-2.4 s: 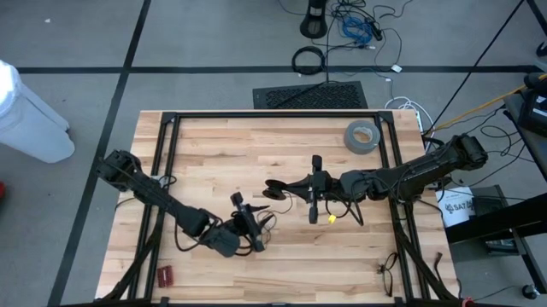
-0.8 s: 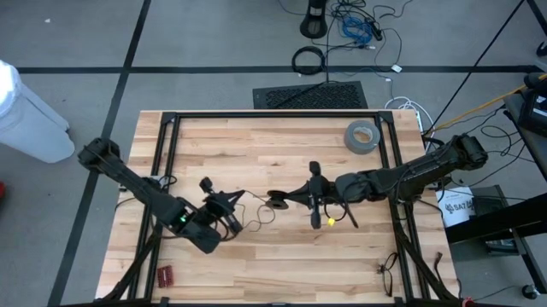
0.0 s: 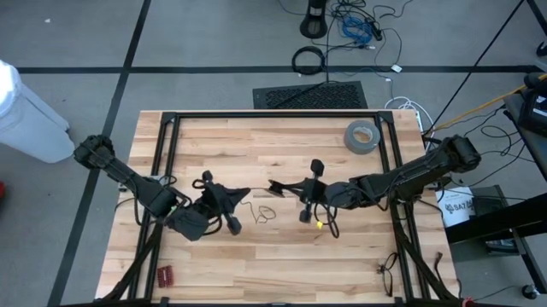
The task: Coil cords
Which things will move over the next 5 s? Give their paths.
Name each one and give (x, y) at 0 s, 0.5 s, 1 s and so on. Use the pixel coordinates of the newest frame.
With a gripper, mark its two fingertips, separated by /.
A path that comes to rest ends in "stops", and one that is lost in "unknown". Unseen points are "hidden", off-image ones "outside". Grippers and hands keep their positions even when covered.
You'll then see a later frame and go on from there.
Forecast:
black wire spool: (275, 188) (271, 178) (272, 177) (271, 179) (270, 182) (272, 187) (275, 195) (275, 194) (277, 195) (280, 200) (286, 200)
thin dark cord: (260, 207) (267, 207) (279, 212) (281, 213) (281, 214) (280, 217) (283, 220) (282, 218) (280, 218) (280, 219) (285, 222)
robot's left gripper: (249, 188)/(249, 188) (267, 189)/(267, 189) (284, 195)/(284, 195) (285, 198)/(285, 198) (284, 199)/(284, 199) (282, 201)/(282, 203) (282, 214)/(282, 215) (280, 219)/(282, 226) (276, 233)/(277, 242) (281, 236)/(284, 244) (284, 236)/(287, 244)
robot's right gripper: (284, 188)/(284, 188) (280, 179)/(280, 179) (281, 176)/(281, 176) (280, 178)/(280, 178) (279, 180)/(279, 180) (281, 183)/(281, 183) (283, 192)/(283, 192) (283, 193)/(283, 193) (285, 194)/(285, 194) (289, 197)/(289, 197) (294, 197)/(294, 197)

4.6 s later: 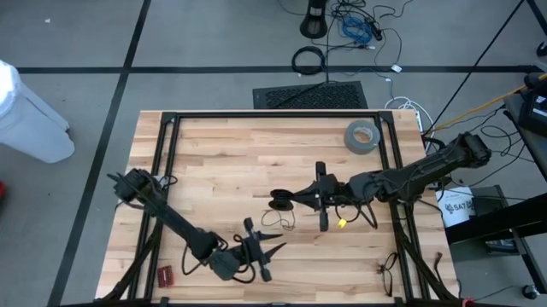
black wire spool: (281, 200) (287, 199) (289, 198) (289, 198) (289, 201) (290, 205) (290, 210) (290, 212) (287, 209) (284, 195) (281, 183)
thin dark cord: (280, 219) (286, 223) (290, 225) (291, 225) (288, 224) (281, 223) (275, 223) (270, 218) (269, 212) (265, 209) (272, 200)
robot's left gripper: (283, 236)/(285, 244) (284, 233)/(286, 242) (291, 224)/(293, 232) (294, 224)/(296, 232) (292, 225)/(292, 226) (280, 217)/(280, 218) (269, 211)/(269, 211) (261, 203)/(261, 203) (260, 199)/(260, 199) (264, 201)/(264, 201) (268, 187)/(268, 187)
robot's right gripper: (289, 197)/(289, 197) (295, 197)/(295, 197) (297, 195)/(297, 195) (297, 195)/(297, 195) (297, 195)/(297, 195) (299, 202)/(299, 202) (297, 207)/(297, 207) (299, 208)/(299, 208) (296, 208)/(296, 208) (292, 194)/(292, 194) (290, 183)/(290, 183)

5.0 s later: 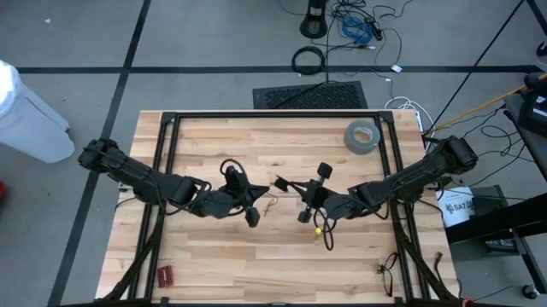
black wire spool: (281, 183) (280, 178) (279, 176) (279, 174) (277, 176) (274, 178) (272, 179) (271, 180) (270, 181) (272, 186) (277, 191)
thin dark cord: (272, 200) (281, 200) (280, 199) (279, 197) (279, 201) (279, 206) (281, 205) (285, 203) (288, 203) (293, 208) (301, 214)
robot's left gripper: (268, 188)/(268, 188) (276, 184)/(276, 184) (283, 184)/(284, 185) (285, 183)/(287, 188) (286, 190)/(290, 198) (281, 202)/(283, 211) (288, 200)/(290, 210) (288, 206)/(291, 220) (282, 213)/(285, 229) (272, 219)/(275, 236) (291, 209)/(297, 225)
robot's right gripper: (290, 184)/(290, 184) (289, 178)/(289, 178) (290, 176)/(290, 176) (288, 177)/(288, 177) (287, 176)/(287, 176) (283, 178)/(283, 178) (283, 178)/(283, 178) (280, 180)/(280, 180) (279, 181)/(279, 181) (281, 185)/(281, 185) (285, 190)/(285, 190)

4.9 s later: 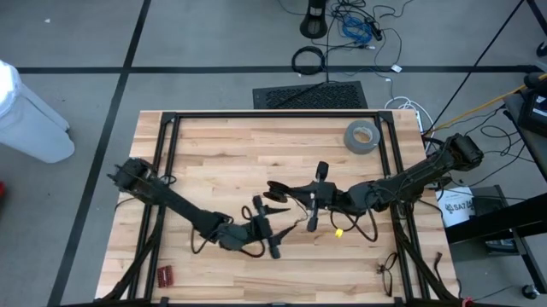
black wire spool: (277, 191) (278, 192) (278, 192) (279, 192) (286, 198) (293, 206) (293, 206) (288, 208) (285, 211) stops
thin dark cord: (301, 214) (301, 214) (301, 214) (300, 211) (294, 212) (284, 217) (268, 214) (262, 211) (258, 216) (277, 217) (293, 220)
robot's left gripper: (290, 211)/(295, 227) (299, 214)/(303, 230) (300, 210)/(304, 224) (301, 214)/(301, 215) (293, 214)/(294, 215) (283, 218)/(283, 218) (265, 212)/(265, 212) (258, 207)/(258, 207) (258, 219)/(258, 220) (255, 218)/(255, 220) (256, 221)/(258, 228)
robot's right gripper: (285, 190)/(285, 190) (286, 191)/(286, 191) (286, 190)/(286, 190) (286, 190)/(286, 190) (295, 195)/(295, 195) (302, 202)/(302, 202) (302, 203)/(302, 203) (297, 205)/(297, 205) (291, 208)/(291, 208) stops

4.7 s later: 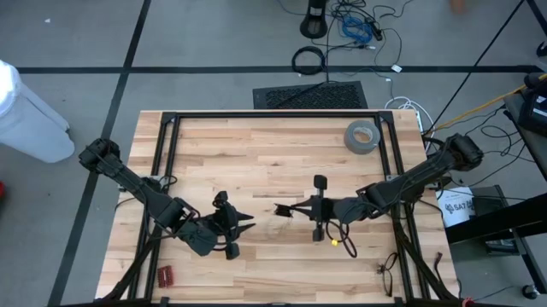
thin dark cord: (291, 217) (293, 223) (295, 229) (296, 232) (296, 232) (296, 232) (296, 232) (296, 232) (296, 230) (294, 227) (288, 227)
robot's left gripper: (254, 217)/(255, 224) (263, 224)/(265, 231) (276, 224)/(279, 230) (286, 232)/(289, 239) (291, 229)/(293, 236) (294, 228)/(295, 235) (295, 227)/(296, 234) (296, 230)/(296, 230) (296, 232)/(297, 237) (293, 226)/(294, 227) (288, 231)/(288, 231)

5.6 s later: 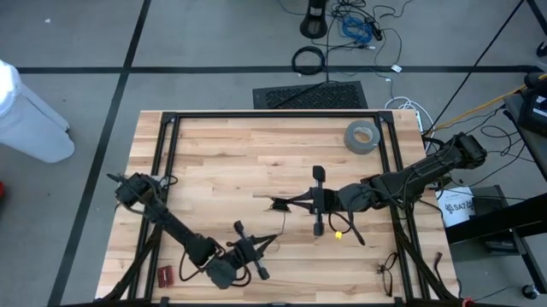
thin dark cord: (283, 229) (288, 225) (292, 222) stops
robot's left gripper: (276, 236)/(276, 236) (277, 249)/(277, 250) (282, 242)/(284, 249) (283, 246)/(285, 253) (285, 238)/(287, 245) (287, 231)/(290, 238) (289, 228)/(292, 234) (291, 222)/(294, 228) (292, 219)/(295, 226) (293, 221)/(297, 231) (291, 216)/(296, 227)

